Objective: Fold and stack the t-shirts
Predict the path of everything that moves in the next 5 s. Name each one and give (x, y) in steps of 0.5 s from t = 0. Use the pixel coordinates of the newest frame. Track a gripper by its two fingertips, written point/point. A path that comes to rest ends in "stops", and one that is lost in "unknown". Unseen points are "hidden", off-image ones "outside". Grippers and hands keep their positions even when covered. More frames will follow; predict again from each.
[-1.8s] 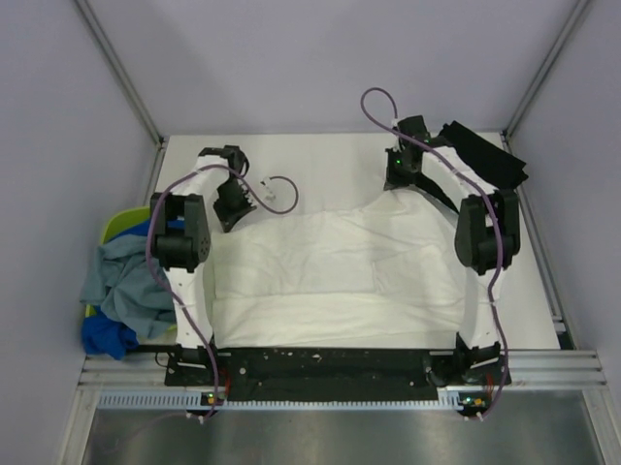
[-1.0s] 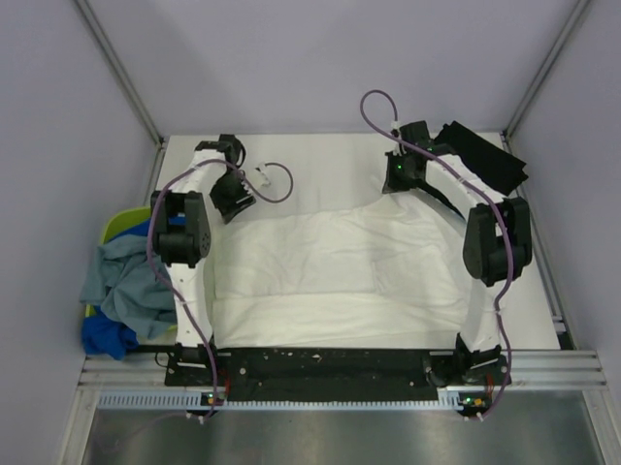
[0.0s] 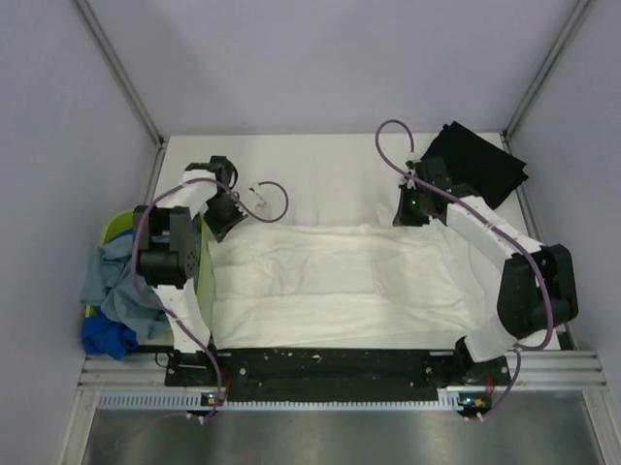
robot's left gripper: (221, 241)/(221, 241) (228, 265)/(228, 265) (218, 289)/(218, 289) (218, 286)/(218, 286) (218, 285)/(218, 285) (219, 282)/(219, 282) (219, 282)/(219, 282) (219, 281)/(219, 281) (216, 275)/(216, 275) (219, 282)/(219, 282) (220, 279)/(220, 279)
robot's right gripper: (394, 223)/(395, 223) (408, 265)/(409, 265) (412, 268)/(427, 274) (386, 238)/(402, 238) (406, 267)/(407, 267) (408, 293)/(415, 294) (404, 236)/(429, 237) (426, 235)/(427, 236) (436, 216)/(437, 216) (448, 216)/(449, 216) (448, 216)/(468, 223)

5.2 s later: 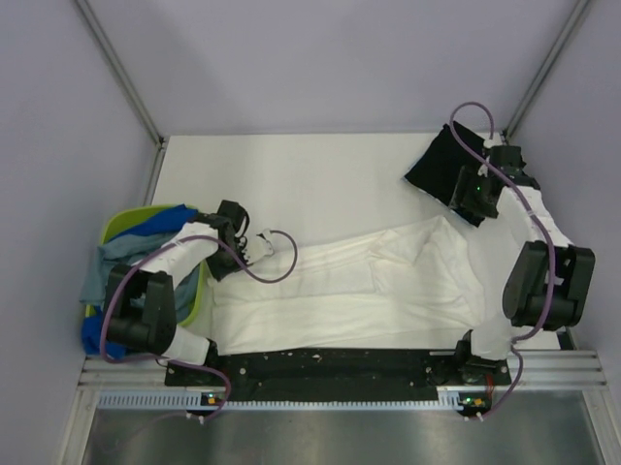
robot's right gripper: (451, 206)/(473, 212) (376, 234)/(389, 221) (371, 256)/(375, 250) (385, 256)/(385, 255) (420, 271)/(420, 271) (435, 291)/(435, 290) (443, 298)/(444, 294) (401, 253)/(415, 235) (396, 242)/(407, 238) (397, 246)/(399, 245) (398, 251)/(402, 250)

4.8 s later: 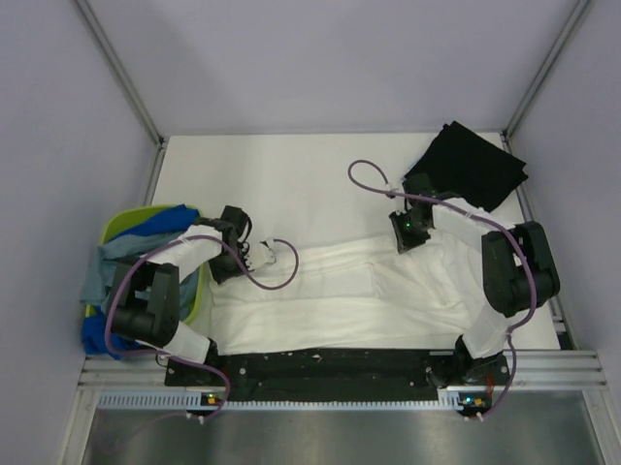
robot's left gripper: (221, 282)/(221, 282) (221, 281)/(221, 281) (221, 281)/(221, 281) (220, 281)/(220, 281) (216, 285)/(216, 285) (215, 288)/(217, 303) (231, 256)/(234, 264) (222, 277)/(226, 285) (225, 288)/(230, 300) (227, 252)/(236, 268) (222, 271)/(230, 287)
robot's right gripper: (400, 250)/(404, 249) (397, 251)/(400, 250) (396, 262)/(396, 262) (381, 283)/(382, 283) (386, 309)/(387, 309) (379, 309)/(389, 308) (432, 233)/(449, 238) (433, 219)/(433, 219) (422, 195)/(428, 195) (425, 196)/(443, 197) (412, 215)/(426, 217)

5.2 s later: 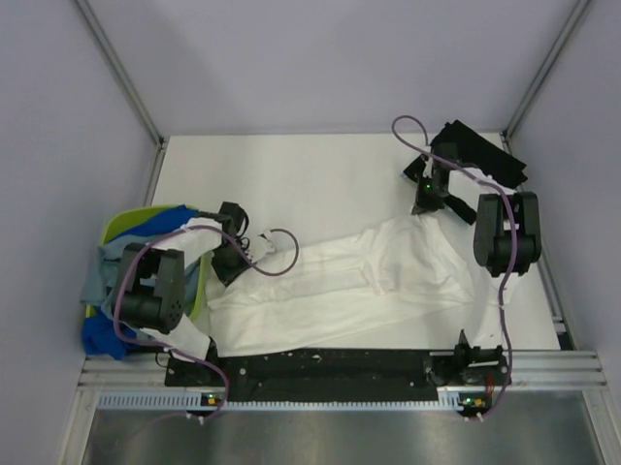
white t-shirt with floral print: (345, 285) (330, 265) (321, 248) (321, 250) (317, 250) (314, 245) (323, 234) stops
robot's left gripper: (229, 285)/(229, 285) (228, 301)/(228, 301) (227, 313)/(227, 313) (224, 313)/(224, 313) (227, 315)/(227, 315) (250, 315)/(250, 315) (245, 312)/(248, 322) (255, 297)/(259, 313) (263, 299)/(263, 319) (261, 312)/(257, 333) (262, 329)/(262, 329)
robot's right gripper: (412, 213)/(413, 213) (361, 173)/(361, 173) (337, 139)/(343, 142) (371, 153)/(384, 156) (383, 199)/(386, 199) (360, 168)/(361, 169) (361, 136)/(369, 139) (330, 189)/(340, 177) (330, 301)/(329, 282) (339, 351)/(330, 334) (345, 342)/(345, 341)

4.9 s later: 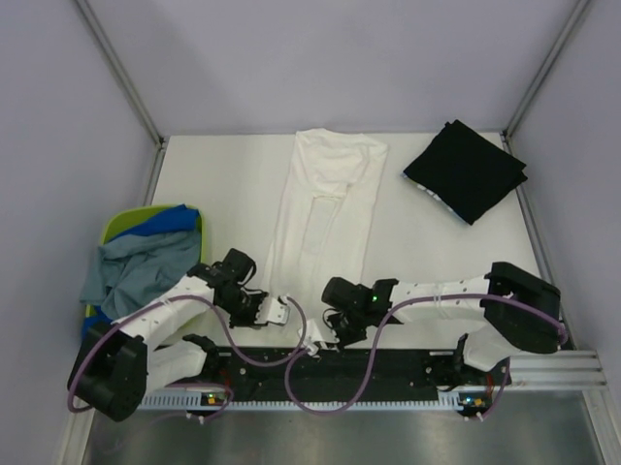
white t-shirt with floral print: (323, 234) (325, 234) (326, 234) (326, 234) (328, 223) (327, 208) (327, 201) stops
robot's left gripper: (261, 325)/(260, 328) (260, 323)/(260, 323) (273, 321)/(260, 352) (268, 329)/(267, 331) (273, 300)/(273, 300) (280, 231)/(280, 231) (291, 203)/(291, 203) (293, 202)/(293, 202) (291, 194)/(293, 199) (278, 150)/(289, 163) (288, 199)/(292, 221)
robot's right gripper: (339, 342)/(339, 341) (353, 339)/(352, 338) (354, 338)/(354, 337) (355, 337)/(355, 336) (352, 293)/(352, 292) (355, 227)/(355, 226) (365, 205)/(366, 204) (367, 202)/(367, 201) (367, 199)/(368, 197) (379, 178)/(382, 174) (357, 235)/(361, 218)

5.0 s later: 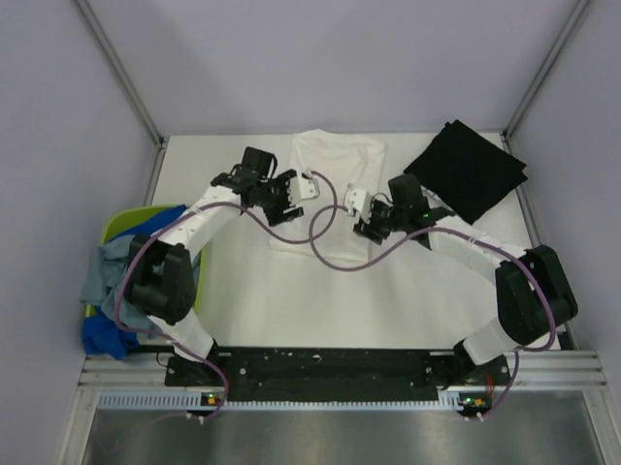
white t-shirt with floral print: (328, 197) (328, 197) (326, 214) (324, 236) (322, 258) (323, 260) (325, 257) (335, 250) (342, 246) stops
robot's left gripper: (288, 198)/(292, 220) (283, 237)/(282, 260) (282, 250)/(282, 250) (274, 268)/(274, 268) (264, 279)/(264, 279) (273, 234)/(273, 234) (283, 214)/(283, 214) (286, 207)/(288, 211) (283, 194)/(289, 199) (307, 209)/(309, 211) (298, 207)/(302, 210)
robot's right gripper: (358, 233)/(362, 217) (360, 266)/(360, 252) (361, 259)/(361, 258) (363, 269)/(364, 269) (374, 283)/(374, 282) (380, 236)/(380, 236) (375, 221)/(376, 220) (380, 221)/(381, 220) (397, 206)/(404, 203) (383, 226)/(385, 226) (387, 228)/(394, 228)

